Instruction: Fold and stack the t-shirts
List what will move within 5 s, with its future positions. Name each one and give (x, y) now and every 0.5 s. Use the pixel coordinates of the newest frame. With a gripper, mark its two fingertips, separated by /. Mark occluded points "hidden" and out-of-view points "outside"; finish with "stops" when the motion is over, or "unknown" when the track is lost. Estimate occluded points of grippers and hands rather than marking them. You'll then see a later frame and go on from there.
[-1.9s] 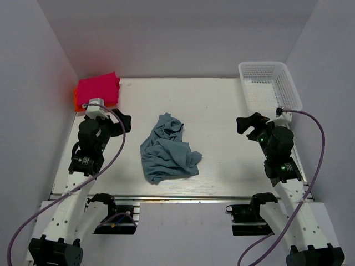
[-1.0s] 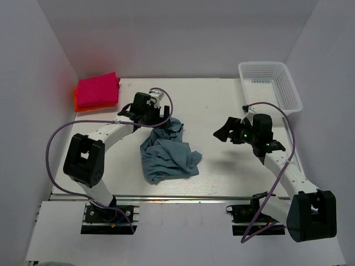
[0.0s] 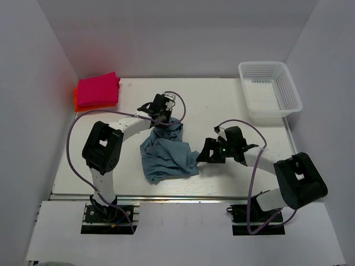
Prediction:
blue-grey t-shirt: (168, 152) (167, 151) (172, 120) (179, 120) (185, 124) (188, 130) (184, 141) (181, 143) stops
robot's left gripper: (166, 126)/(166, 126) (163, 114)/(163, 114) (133, 89)/(133, 89) (74, 86)/(74, 86) (52, 87)/(52, 87) (80, 78)/(80, 78) (136, 108)/(136, 108) (132, 113)/(149, 111) (135, 152)/(151, 150) (140, 157)/(152, 157) (144, 158)/(148, 158)
robot's right gripper: (197, 160)/(207, 161) (194, 152)/(194, 152) (224, 105)/(224, 105) (298, 81)/(298, 81) (345, 76)/(345, 76) (311, 72)/(311, 72) (236, 102)/(236, 102) (228, 111)/(228, 111) (226, 115)/(226, 115) stops

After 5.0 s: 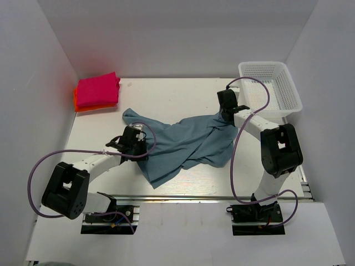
blue-grey t-shirt: (181, 143) (181, 143) (180, 143) (181, 144) (181, 144) (181, 144) (181, 144) (181, 144) (181, 144) (181, 142) (186, 133)
robot's left gripper: (144, 158)/(148, 158) (146, 155)/(146, 155) (141, 132)/(141, 132) (138, 158)/(152, 157) (143, 161)/(153, 160) (143, 159)/(153, 158) (143, 161)/(153, 160) (146, 157)/(153, 157) (150, 155)/(153, 155) (148, 147)/(148, 147) (118, 99)/(118, 99)
robot's right gripper: (226, 116)/(226, 116) (226, 116)/(226, 116) (233, 107)/(233, 107) (233, 111)/(233, 111) (232, 114)/(232, 114) (232, 115)/(232, 115) (231, 117)/(231, 117) (231, 117)/(231, 117) (231, 117)/(231, 117) (233, 116)/(233, 116) (256, 86)/(256, 86)

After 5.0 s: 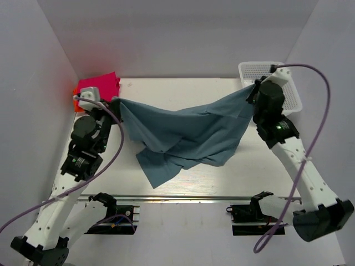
blue-grey t-shirt: (186, 133) (187, 112) (191, 127) (199, 151) (186, 166) (186, 158) (185, 156) (184, 160) (183, 163) stops
robot's left gripper: (118, 99)/(118, 99) (72, 80)/(72, 80) (26, 99)/(26, 99) (62, 78)/(62, 78) (130, 96)/(130, 96) (128, 102)/(128, 102) (125, 104)/(125, 104) (121, 110)/(121, 110) (121, 130)/(121, 130) (110, 139)/(126, 130) (129, 126)/(144, 120)
robot's right gripper: (256, 86)/(256, 86) (326, 55)/(326, 55) outside outside (239, 80)/(239, 80) (233, 87)/(233, 87) (236, 89)/(236, 89) (244, 111)/(244, 111) (240, 140)/(240, 140) (235, 153)/(250, 160) (222, 133)/(238, 139)

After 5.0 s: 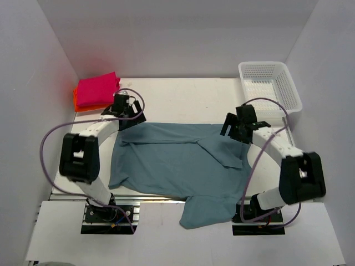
blue-grey t-shirt: (184, 165) (184, 154) (184, 139) (184, 139) (184, 139) (184, 139) (184, 139) (184, 139) (185, 139) stops
robot's left gripper: (129, 126)/(144, 120) (130, 121)/(144, 115) (129, 110)/(143, 105) (114, 133)/(130, 124) (105, 169)/(115, 159) (116, 160)/(116, 160) (112, 153)/(112, 153) (110, 159)/(118, 152) (118, 157)/(118, 157) (109, 153)/(109, 153) (119, 165)/(124, 161)
robot's right gripper: (222, 133)/(238, 139) (220, 121)/(234, 127) (217, 105)/(231, 108) (208, 108)/(223, 108) (212, 137)/(227, 138) (220, 159)/(235, 163) (220, 180)/(232, 185) (226, 176)/(226, 176) (234, 170)/(234, 170) (242, 169)/(242, 169) (243, 169)/(243, 169)

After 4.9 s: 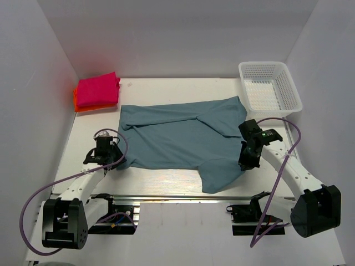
blue-grey t-shirt: (186, 140) (186, 140) (187, 141) (186, 144) (186, 144) (186, 144) (186, 143) (185, 141) (185, 136) (185, 131) (185, 125)
robot's left gripper: (120, 162)/(125, 159) (117, 167)/(122, 163) (116, 169)/(120, 164) (111, 172)/(123, 160) (112, 178)/(125, 166) (114, 179)/(124, 169) (121, 171)/(121, 171) (123, 165)/(123, 165) (122, 149)/(122, 149) (120, 133)/(120, 133) (114, 127)/(126, 116)
robot's right gripper: (243, 169)/(243, 169) (244, 169)/(244, 169) (247, 167)/(247, 167) (239, 169)/(253, 173) (215, 177)/(230, 174) (211, 193)/(227, 188) (216, 188)/(225, 186) (216, 176)/(216, 176) (219, 152)/(219, 152) (219, 129)/(219, 129) (206, 114)/(219, 114)

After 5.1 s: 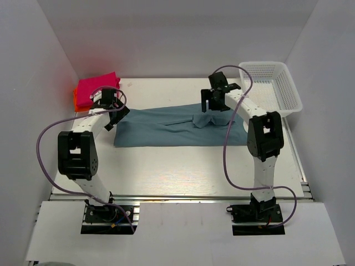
blue-grey t-shirt: (185, 125) (185, 125) (185, 125) (184, 126) (184, 125) (182, 123) (180, 123) (179, 123) (173, 118) (172, 132) (172, 132)
robot's left gripper: (113, 126)/(125, 114) (124, 124)/(137, 115) (129, 132)/(142, 123) (126, 136)/(139, 127) (124, 140)/(138, 132) (123, 141)/(137, 133) (121, 144)/(135, 136) (121, 147)/(136, 139) (143, 158)/(156, 153) (166, 187)/(178, 189) (139, 152)/(157, 149)
robot's right gripper: (205, 111)/(220, 110) (202, 129)/(217, 128) (192, 117)/(205, 117) (195, 87)/(209, 87) (197, 117)/(211, 117) (199, 105)/(213, 107) (203, 80)/(216, 83) (200, 121)/(213, 124) (189, 93)/(201, 95) (185, 86)/(196, 87) (174, 124)/(189, 121)

